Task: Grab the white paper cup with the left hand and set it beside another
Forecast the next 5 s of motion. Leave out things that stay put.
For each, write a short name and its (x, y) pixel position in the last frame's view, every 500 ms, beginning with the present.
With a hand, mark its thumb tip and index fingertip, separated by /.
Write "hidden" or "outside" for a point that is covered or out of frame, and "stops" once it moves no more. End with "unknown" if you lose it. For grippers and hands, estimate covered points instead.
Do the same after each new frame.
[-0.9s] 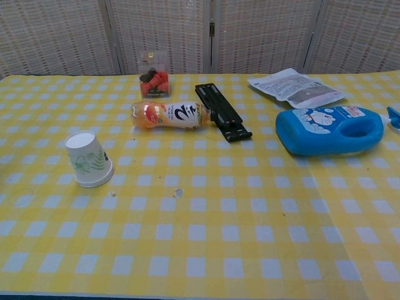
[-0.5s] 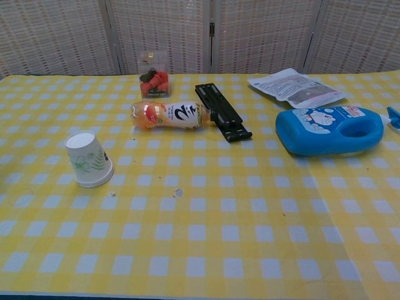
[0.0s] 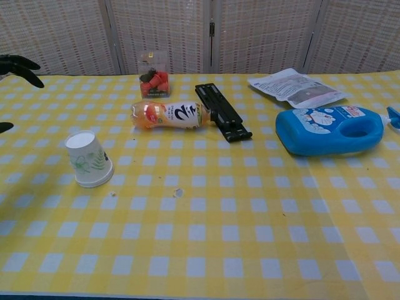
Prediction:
white paper cup with green leaf print: (89, 158) (89, 158) (89, 158) (89, 158) (89, 158) (90, 157) (88, 142) (81, 136) (71, 124) (48, 113) (32, 130)
white paper cup with blue flower print: (89, 161) (89, 161) (89, 161) (89, 161) (89, 161) (91, 160) (89, 146) (85, 148) (85, 152) (87, 156) (87, 156)
left robot hand: (13, 125)/(43, 87) (58, 142)/(92, 111) (71, 152)/(103, 123) (74, 154)/(102, 129) (74, 151)/(101, 132) (76, 149)/(98, 133) (72, 134)/(96, 119) (66, 129)/(90, 113) (55, 116)/(79, 100) (31, 104)/(55, 87) (17, 122)/(40, 105)

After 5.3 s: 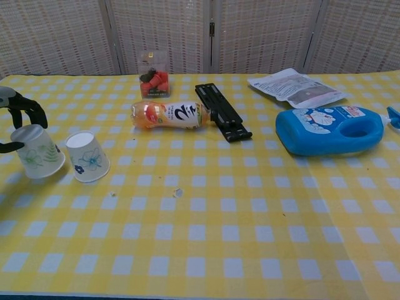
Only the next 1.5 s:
white paper cup with green leaf print: (38, 152) (53, 154) (54, 157) (54, 158)
left robot hand: (24, 144)/(45, 128) (41, 148)/(61, 131) (44, 151)/(74, 117) (16, 116)/(41, 67)

